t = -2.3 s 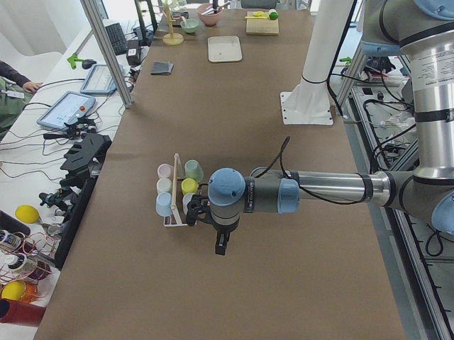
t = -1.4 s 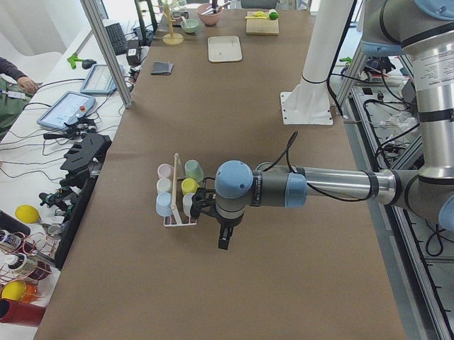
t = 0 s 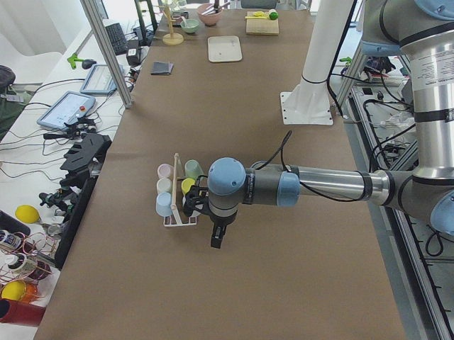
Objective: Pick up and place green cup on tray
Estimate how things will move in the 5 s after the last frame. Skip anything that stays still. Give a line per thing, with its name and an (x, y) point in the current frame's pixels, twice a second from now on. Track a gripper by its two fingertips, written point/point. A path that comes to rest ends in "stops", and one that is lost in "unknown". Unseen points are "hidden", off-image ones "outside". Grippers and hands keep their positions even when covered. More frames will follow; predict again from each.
cream tray: (225, 49) (225, 49) (225, 49) (225, 49) (225, 49) (223, 50) (221, 50) (219, 53) (213, 66) (213, 79) (222, 93)
robot's left gripper: (218, 242)/(225, 217) (216, 244)/(224, 219) (211, 236)/(220, 212) (202, 214)/(215, 193) (200, 195)/(216, 179) (199, 181)/(217, 172) (191, 174)/(213, 174) (189, 164)/(212, 172) (194, 154)/(214, 165) (201, 143)/(220, 157) (203, 133)/(221, 146)
robot's right gripper: (217, 12)/(219, 6) (221, 18)/(222, 12) (220, 23)/(221, 17) (220, 32)/(221, 26) (221, 38)/(222, 32) (222, 39)/(223, 34) (222, 38)/(222, 37) (220, 38)/(220, 37) (210, 45)/(210, 45) (217, 66)/(217, 66) (225, 81)/(225, 81)

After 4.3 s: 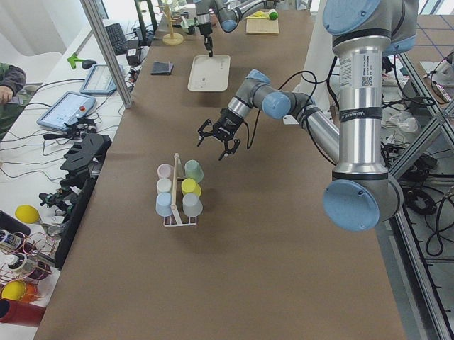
cream tray: (209, 73) (218, 87) (227, 101) (230, 106) stops
robot's left gripper: (198, 147)/(218, 160) (203, 136)/(221, 149) (202, 137)/(219, 150) (200, 147)/(215, 160) (198, 150)/(212, 163) (196, 153)/(209, 166) (193, 156)/(206, 169) (191, 157)/(203, 171) (190, 162)/(202, 175) (189, 163)/(201, 177) (189, 165)/(200, 179)
robot's right gripper: (212, 56)/(212, 56) (223, 77)/(223, 76) (227, 84)/(227, 84) (230, 87)/(230, 86) (226, 82)/(226, 79) (216, 61)/(219, 56) (224, 35)/(226, 30) (234, 16)/(235, 11) (233, 11)/(233, 4) (230, 10)/(230, 3) (229, 10)/(230, 3)

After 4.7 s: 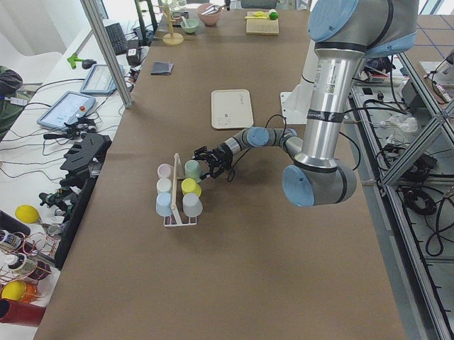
green cup: (194, 171) (193, 170) (193, 170) (193, 169) (193, 161) (193, 153) (194, 140) (195, 117) (197, 103) (200, 98) (210, 91)
robot's left gripper: (189, 164)/(200, 178) (189, 166)/(200, 180) (189, 167)/(199, 180) (189, 167)/(197, 177) (189, 162)/(197, 172) (190, 156)/(198, 167) (189, 138)/(197, 150) (190, 111)/(197, 124) (192, 97)/(199, 109) (196, 93)/(202, 104) (209, 84)/(218, 93)

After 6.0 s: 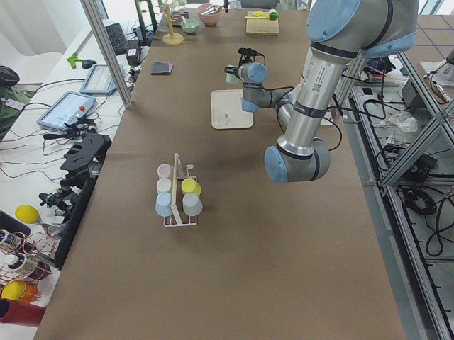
green cup: (232, 75) (232, 80) (232, 86) (231, 93) (231, 97) (231, 101) stops
robot's left gripper: (228, 71)/(239, 73) (229, 73)/(240, 73) (228, 84)/(239, 83) (227, 89)/(237, 87) (226, 93)/(237, 90) (226, 96)/(237, 93) (226, 97)/(237, 95) (224, 99)/(238, 95) (224, 100)/(238, 96) (224, 92)/(239, 88) (217, 83)/(233, 80)

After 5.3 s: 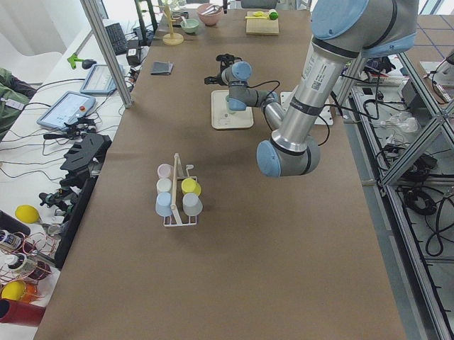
robot's left gripper: (208, 83)/(223, 83) (191, 87)/(207, 91) (176, 93)/(190, 100) (176, 108)/(191, 112) (165, 126)/(183, 123) (162, 169)/(179, 156) (191, 218)/(202, 197) (214, 246)/(223, 223) (221, 256)/(226, 231) (221, 262)/(225, 235) (221, 263)/(225, 236)

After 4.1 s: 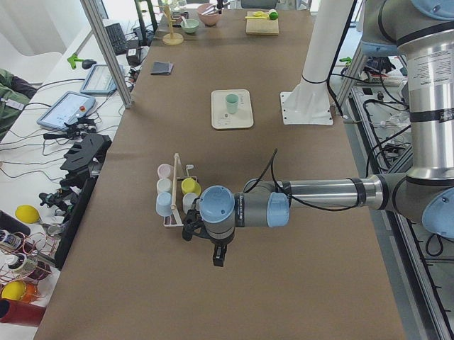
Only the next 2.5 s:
robot's left gripper: (221, 258)/(226, 232) (221, 262)/(225, 235) (221, 263)/(225, 236) (222, 265)/(225, 238) (224, 268)/(227, 240) (225, 268)/(228, 241)

